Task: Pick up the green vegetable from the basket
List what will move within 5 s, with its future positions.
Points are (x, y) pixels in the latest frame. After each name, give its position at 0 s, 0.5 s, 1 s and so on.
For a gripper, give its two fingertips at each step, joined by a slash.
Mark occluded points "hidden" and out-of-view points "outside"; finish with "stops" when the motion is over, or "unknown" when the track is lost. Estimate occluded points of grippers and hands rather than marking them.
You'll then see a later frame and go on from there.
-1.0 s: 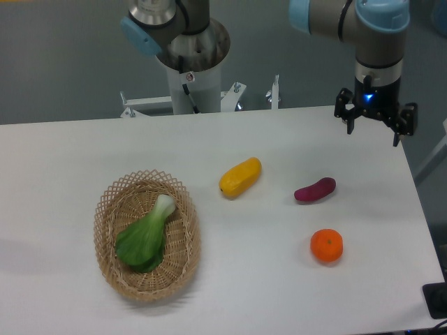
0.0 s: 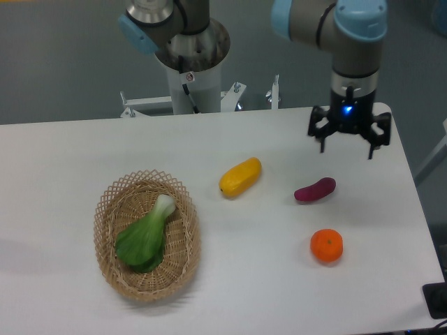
green bok choy: (145, 237) (145, 237) (145, 237) (145, 237) (145, 237) (145, 237) (144, 237) (141, 238) (183, 240) (226, 242) (318, 207)
gripper: (367, 156)/(323, 151) (297, 181)/(254, 179) (219, 193)/(180, 183) (189, 208)/(154, 194) (178, 214)/(145, 198) (170, 218)/(138, 201) (166, 217)/(143, 205) (161, 216)/(148, 210) (174, 217)/(160, 211) (237, 217)/(222, 214) (327, 185)/(311, 181)

